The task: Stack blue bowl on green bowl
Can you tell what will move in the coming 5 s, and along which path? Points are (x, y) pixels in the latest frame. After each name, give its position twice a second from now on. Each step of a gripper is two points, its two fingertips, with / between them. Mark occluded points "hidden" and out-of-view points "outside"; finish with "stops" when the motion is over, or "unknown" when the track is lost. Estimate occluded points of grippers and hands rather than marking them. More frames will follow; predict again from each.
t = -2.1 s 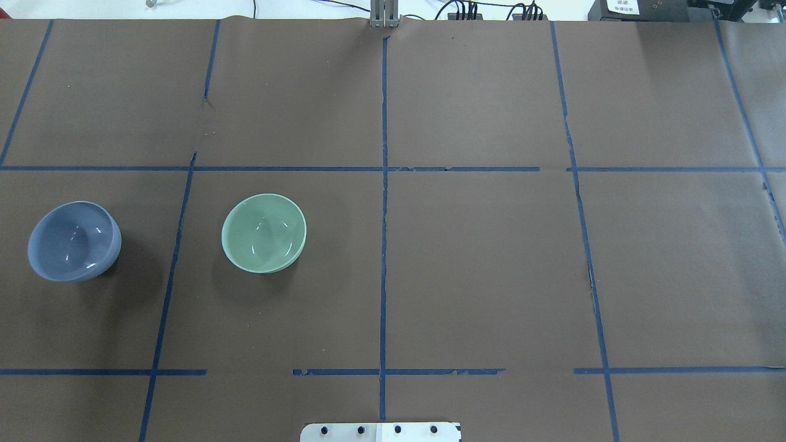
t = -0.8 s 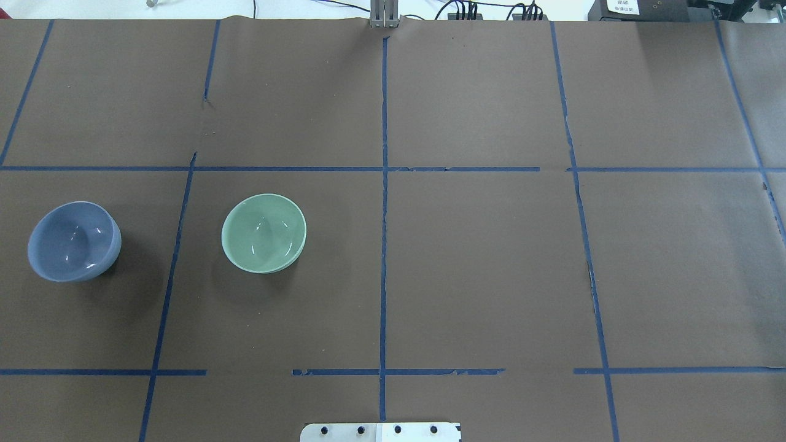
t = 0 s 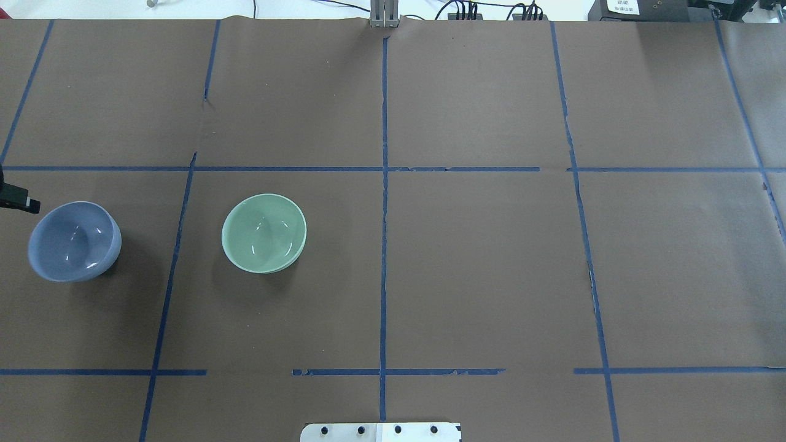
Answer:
blue bowl: (75, 242) (75, 242) (75, 242) (75, 240) (60, 250) (36, 234) (40, 206) (161, 202) (207, 211) (235, 223) (254, 232)
robot's left gripper: outside/(35, 206) (19, 235)/(61, 232) (22, 239)/(60, 237) (40, 241)/(47, 240) (28, 252)/(29, 252) outside outside (124, 213)/(126, 213) (196, 218)/(198, 217) (215, 239)/(217, 238) (216, 241)/(218, 240)

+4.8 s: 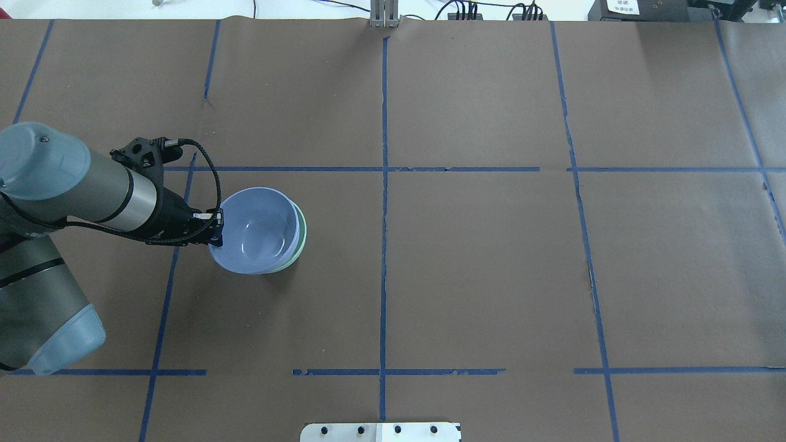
robot's left gripper: (216, 240)/(218, 239) (216, 241)/(218, 241) (213, 236)/(215, 235) (216, 227)/(218, 227) (201, 228)/(234, 221) (149, 175)/(196, 178) (21, 108)/(67, 133) outside outside outside outside

